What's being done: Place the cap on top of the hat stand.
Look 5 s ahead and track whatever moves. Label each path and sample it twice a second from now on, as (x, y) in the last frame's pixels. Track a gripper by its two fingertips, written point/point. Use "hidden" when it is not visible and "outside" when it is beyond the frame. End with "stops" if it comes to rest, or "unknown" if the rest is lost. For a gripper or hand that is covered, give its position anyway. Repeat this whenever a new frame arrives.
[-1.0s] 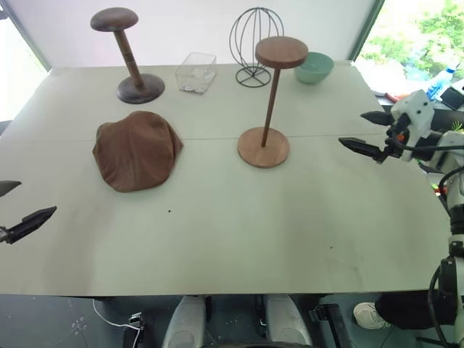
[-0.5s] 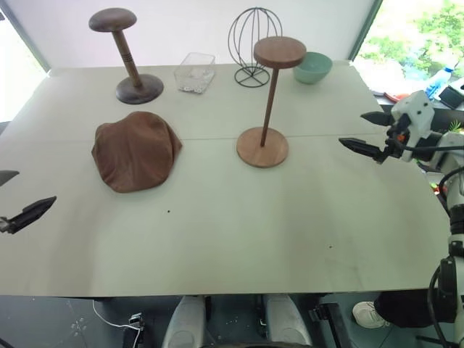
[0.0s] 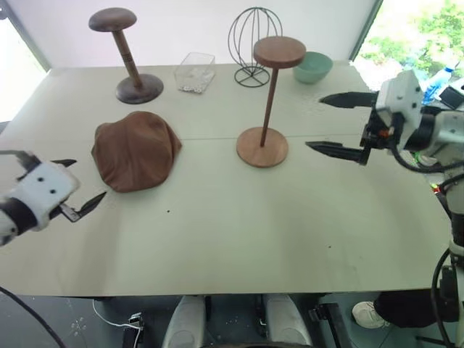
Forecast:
brown flat cap: (136, 152) (136, 152) (135, 143) (135, 135) (146, 85) (231, 9) (286, 44) (280, 80) (275, 81) stops
left gripper: (77, 161)/(107, 191) (117, 172)/(133, 196) (120, 159)/(130, 175) (122, 146)/(127, 155) (117, 116)/(120, 120) outside (259, 36)/(257, 40) (253, 59)/(257, 81) (215, 57)/(228, 105) (171, 91)/(183, 131) (163, 101)/(163, 134)
right gripper: (318, 101)/(304, 143) (304, 126)/(300, 177) (306, 119)/(299, 170) (307, 111)/(297, 162) (329, 84)/(312, 138) (381, 57)/(352, 108) (397, 54)/(364, 103) (372, 68)/(342, 115) (339, 87)/(315, 135) (304, 98)/(283, 148) (265, 80)/(242, 128)

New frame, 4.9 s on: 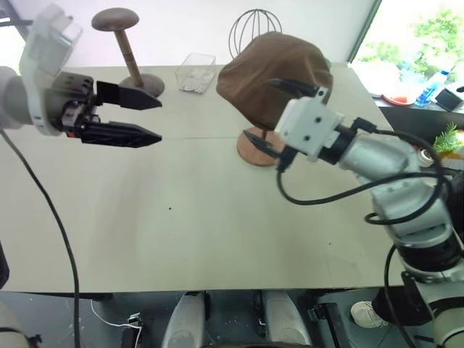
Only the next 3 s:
brown flat cap: (275, 81) (275, 81) (268, 74) (261, 67) (265, 70) (272, 75) (268, 78)
left gripper: (162, 104)/(162, 138) (166, 88)/(166, 120) (165, 88)/(166, 121) (163, 88)/(167, 122) (162, 86)/(167, 120) (161, 80)/(166, 113) (159, 72)/(165, 105)
right gripper: (267, 81)/(243, 130) (260, 76)/(239, 119) (259, 71)/(248, 101) (259, 66)/(258, 84) (268, 80)/(271, 92) (282, 95)/(284, 112) (296, 107)/(289, 136)

